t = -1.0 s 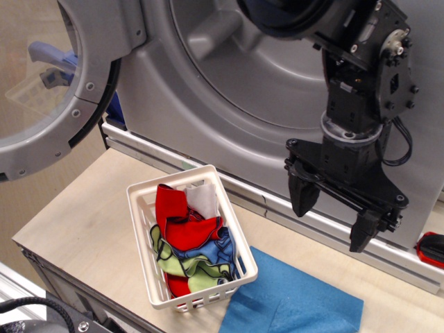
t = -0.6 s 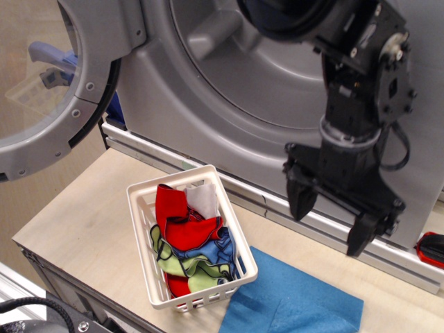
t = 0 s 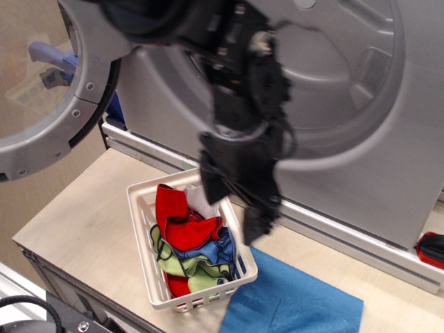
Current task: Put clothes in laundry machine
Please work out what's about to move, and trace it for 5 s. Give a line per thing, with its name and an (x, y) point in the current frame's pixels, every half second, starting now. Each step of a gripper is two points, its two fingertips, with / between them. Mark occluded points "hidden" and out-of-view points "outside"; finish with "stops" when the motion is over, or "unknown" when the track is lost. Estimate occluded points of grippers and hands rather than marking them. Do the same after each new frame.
red cloth: (186, 219) (186, 219) (186, 219) (186, 222) (186, 228) (173, 208) (160, 189) (186, 133) (228, 86) (246, 73) (254, 72)
green cloth with dark trim: (189, 264) (189, 264) (189, 264) (189, 264) (186, 264) (184, 250) (182, 237) (218, 181) (268, 130) (284, 112) (289, 107)
blue cloth with dark trim: (211, 250) (211, 250) (211, 250) (211, 250) (210, 254) (205, 234) (199, 214) (234, 154) (282, 105) (298, 85) (304, 79)
light grey cloth: (200, 219) (200, 219) (200, 219) (200, 223) (198, 238) (192, 228) (186, 218) (221, 161) (265, 113) (283, 95) (288, 89)
white plastic laundry basket: (191, 238) (191, 238) (191, 238) (193, 237) (193, 238) (187, 238) (182, 239) stops
black robot gripper: (212, 202)/(250, 243) (158, 186)/(187, 227) (166, 214)/(193, 253) (176, 235)/(203, 272) (182, 253)/(203, 279) (180, 239)/(196, 256) (178, 225)/(190, 233) (208, 163)/(220, 169) (255, 114)/(266, 121) (272, 97)/(283, 102) (280, 94)/(291, 99)

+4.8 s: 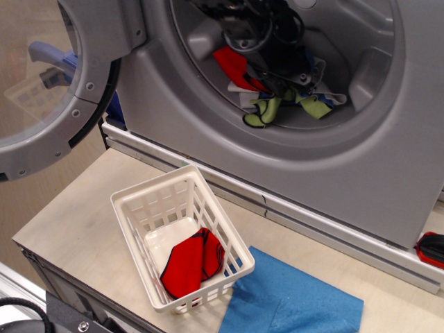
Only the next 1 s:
red cloth: (250, 71) (260, 72) (268, 65)
green cloth with dark trim: (286, 108) (292, 105) (297, 96)
blue cloth with dark trim: (301, 79) (308, 77) (317, 72)
black robot gripper: (276, 92)/(287, 97) (279, 93)/(294, 100) (258, 76)/(295, 94)

